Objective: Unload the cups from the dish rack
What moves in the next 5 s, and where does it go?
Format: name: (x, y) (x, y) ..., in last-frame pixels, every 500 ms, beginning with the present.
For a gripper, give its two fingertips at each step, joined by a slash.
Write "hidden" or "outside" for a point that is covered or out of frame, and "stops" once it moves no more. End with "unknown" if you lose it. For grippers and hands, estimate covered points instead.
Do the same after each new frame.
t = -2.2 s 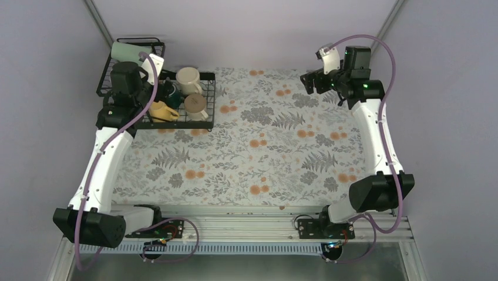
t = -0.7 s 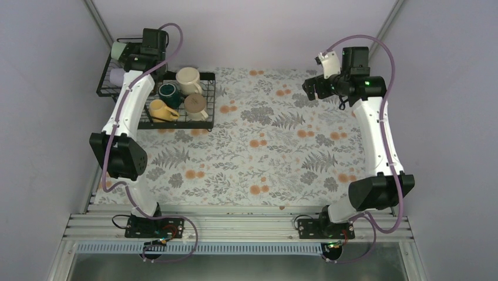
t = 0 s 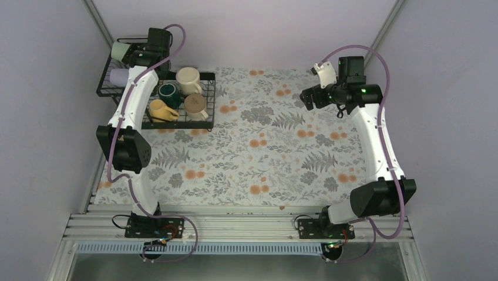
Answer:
lavender plastic cup: (123, 77) (122, 77) (121, 77) (121, 76) hidden (244, 51) (255, 66) (268, 91) (259, 107) (258, 107) (255, 105)
robot's left gripper: (126, 58)/(147, 72) (125, 65)/(143, 78) (129, 66)/(137, 72) (127, 67)/(128, 68) (133, 46)/(133, 47) (212, 32)/(212, 32) (260, 62)/(260, 62) (262, 87)/(262, 87) (256, 97)/(256, 97) (252, 92)/(259, 104) (232, 55)/(247, 75)
robot's right gripper: (301, 97)/(324, 87) (300, 97)/(323, 87) (299, 98)/(322, 88) (299, 98)/(322, 87) (300, 97)/(322, 87) (319, 98)/(345, 90) (346, 100)/(375, 95) (344, 107)/(373, 102) (339, 113)/(367, 108) (338, 113)/(366, 107) (333, 114)/(360, 108)

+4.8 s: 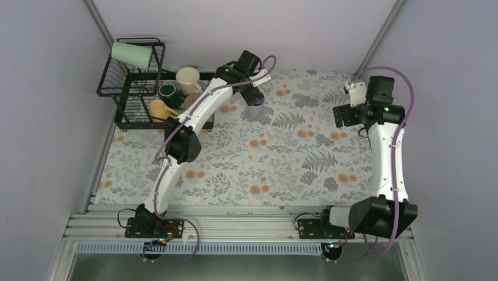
tall light green cup: (132, 55) (132, 55) (132, 55) (132, 55) (132, 55) (127, 55) (125, 54) (132, 49) (162, 37) (213, 27) (268, 65)
robot's left gripper: (246, 79)/(258, 98) (166, 13)/(190, 32) (144, 23)/(163, 43) (131, 35)/(150, 55) (133, 39)/(152, 58) (130, 41)/(145, 56) (137, 49)/(141, 53) (137, 42)/(139, 44) (169, 24)/(170, 24) (212, 15)/(213, 15) (261, 53)/(261, 53)
robot's right gripper: (336, 115)/(363, 109) (322, 112)/(347, 105) (300, 111)/(323, 102) (297, 112)/(320, 102) (297, 113)/(319, 104) (297, 113)/(319, 103) (297, 114)/(319, 105) (296, 114)/(319, 105) (299, 114)/(322, 104) (327, 113)/(354, 107) (340, 117)/(370, 113)

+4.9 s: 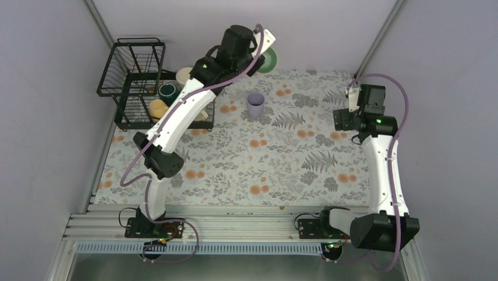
tall light green cup: (264, 61) (289, 89) (287, 104) (282, 105) (280, 106) (281, 109) (286, 108) (286, 109) stops
robot's left gripper: (257, 49)/(257, 49) (286, 81)/(287, 82) (285, 94)/(285, 94) (280, 96)/(280, 97) (278, 94)/(280, 98) (276, 87)/(285, 103) (277, 80)/(286, 97) (268, 101)/(274, 119) (280, 96)/(286, 115) (283, 103)/(286, 115) (287, 105)/(287, 106)
robot's right gripper: (340, 117)/(369, 113) (341, 121)/(371, 117) (337, 126)/(365, 122) (335, 126)/(363, 122) (334, 128)/(362, 124) (333, 128)/(361, 124) (332, 128)/(360, 124) (330, 133)/(357, 127) stops

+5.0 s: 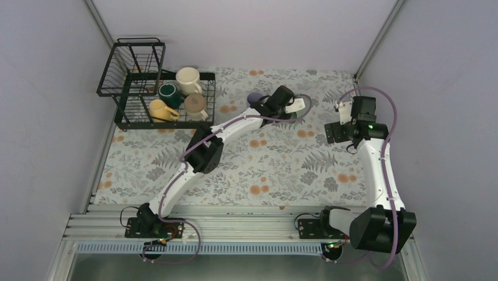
tall light green cup: (289, 109) (287, 107) (274, 102) (256, 120) (245, 128) (244, 131) (244, 134) (255, 134) (258, 132) (250, 130) (254, 130)
robot's left gripper: (286, 106)/(286, 107) (284, 104)/(284, 104) (272, 91)/(272, 92) (253, 116)/(252, 116) (244, 120)/(244, 120) (245, 121)/(245, 122) (246, 123)/(245, 127) (252, 111)/(250, 123) (256, 94)/(255, 112) (247, 81)/(252, 100) (203, 61)/(215, 78)

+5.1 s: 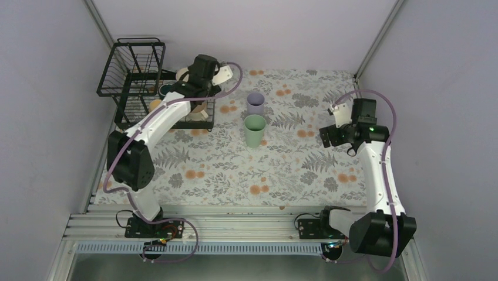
beige mug with brown base: (196, 106) (196, 106) (196, 106) hidden hidden hidden hidden (190, 96) (190, 85) (201, 79) (205, 76)
robot's left gripper: (201, 65)/(212, 83) (193, 83)/(195, 101) (201, 98)/(196, 115) (208, 107)/(202, 119) (208, 109)/(203, 117) (209, 116)/(205, 121) (209, 116)/(207, 119) (210, 103)/(208, 105) (214, 86)/(212, 89) (214, 70)/(214, 73) (214, 62)/(214, 66)
robot's right gripper: (321, 135)/(345, 127) (315, 137)/(337, 127) (308, 137)/(325, 123) (307, 134)/(324, 120) (307, 133)/(324, 120) (307, 133)/(324, 119) (307, 133)/(324, 119) (306, 131)/(323, 118) (298, 118)/(313, 102) (267, 105)/(275, 90) (235, 95)/(240, 82)

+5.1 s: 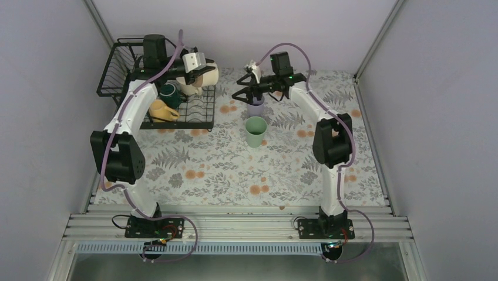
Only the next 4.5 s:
beige mug with brown base: (205, 76) (210, 79) (213, 79) (217, 81) (225, 82) (273, 69) (297, 90) (294, 108) (290, 112) (289, 112)
robot's left gripper: (213, 62)/(214, 66) (215, 65)/(216, 69) (216, 68)/(217, 72) (215, 68)/(215, 72) (215, 60)/(219, 77) (201, 49)/(207, 70) (189, 59)/(191, 78) (192, 68)/(192, 86) (194, 74)/(193, 92) (199, 76)/(194, 93)
robot's right gripper: (232, 97)/(237, 83) (223, 90)/(227, 76) (216, 93)/(218, 79) (214, 90)/(214, 89) (221, 91)/(222, 90) (277, 75)/(278, 74) (295, 104)/(296, 103) (289, 118)/(290, 117) (284, 119)/(291, 112) (287, 100)/(298, 87)

